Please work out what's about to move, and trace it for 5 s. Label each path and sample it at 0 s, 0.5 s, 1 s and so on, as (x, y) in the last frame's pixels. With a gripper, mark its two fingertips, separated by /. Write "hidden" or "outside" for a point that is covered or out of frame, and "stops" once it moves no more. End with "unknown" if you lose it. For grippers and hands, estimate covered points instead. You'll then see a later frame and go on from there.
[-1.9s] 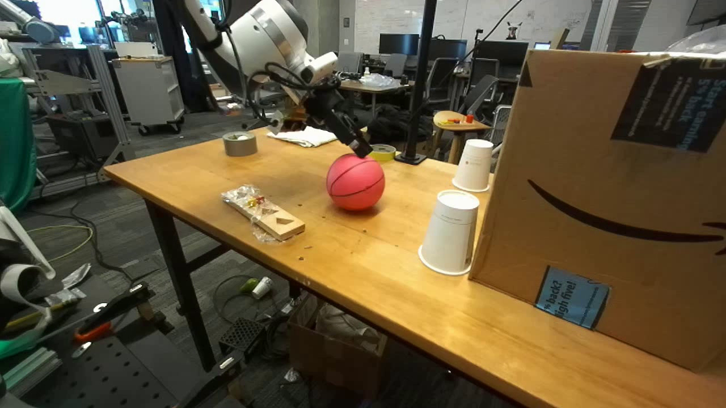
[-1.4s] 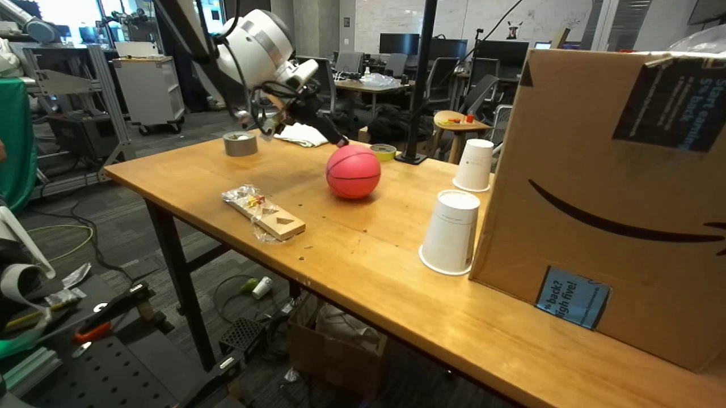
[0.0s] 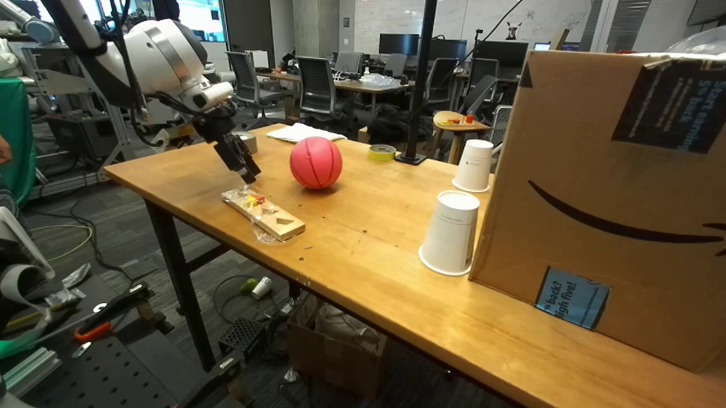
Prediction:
pink-red toy basketball: (315, 163) (338, 165) (361, 167) (354, 170) (348, 174) (348, 175) (360, 168) (372, 162) (360, 155) (326, 149) (314, 146)
gripper: (253, 183)/(257, 175) (258, 178)/(265, 169) (284, 156)/(293, 145) (312, 163)/(323, 153) (327, 178)/(339, 168) (336, 181)/(344, 171) (389, 146)/(385, 137) (363, 135)/(352, 128) (295, 166)/(289, 158) (270, 169)/(268, 160) (254, 164)/(255, 154)

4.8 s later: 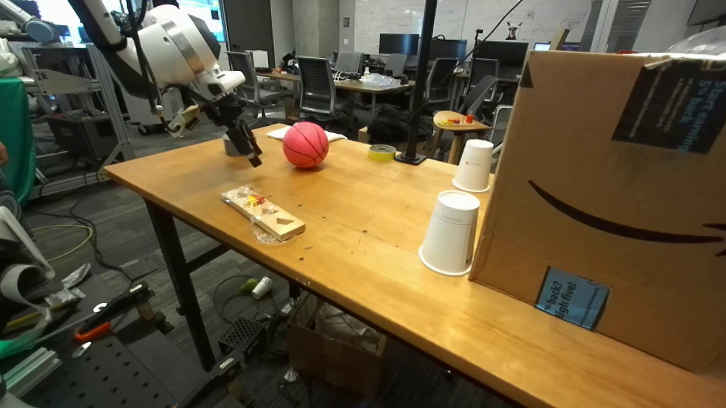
pink-red toy basketball: (305, 145) (328, 147) (347, 152) (366, 158) (349, 157) (320, 155) (325, 155) (339, 157) (349, 158) (348, 157) (360, 159)
gripper: (259, 166)/(259, 156) (251, 165)/(253, 154) (251, 160)/(258, 150) (259, 137)/(274, 129) (267, 144)/(288, 136) (264, 146)/(288, 138) (256, 148)/(280, 139) (257, 150)/(280, 142) (271, 144)/(293, 135) (289, 157)/(308, 148) (314, 163)/(328, 155)

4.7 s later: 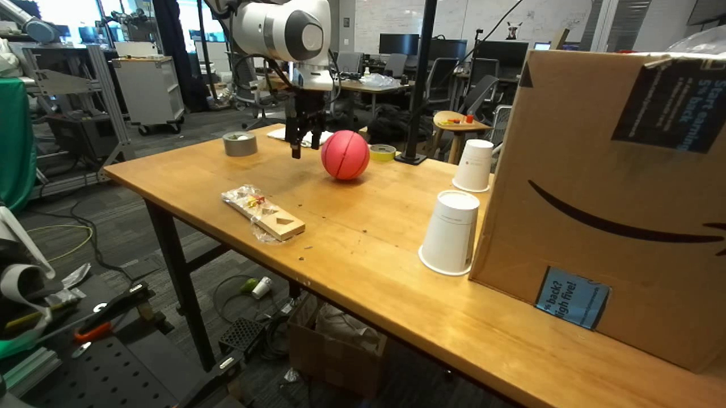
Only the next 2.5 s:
pink-red toy basketball: (345, 155) (374, 162) (404, 168) (436, 182) (444, 198) (419, 196)
gripper: (297, 160)/(315, 152) (339, 164)/(350, 156) (399, 139)/(403, 133) (375, 127)/(375, 122) (340, 135)/(347, 130) (329, 133)/(339, 128)

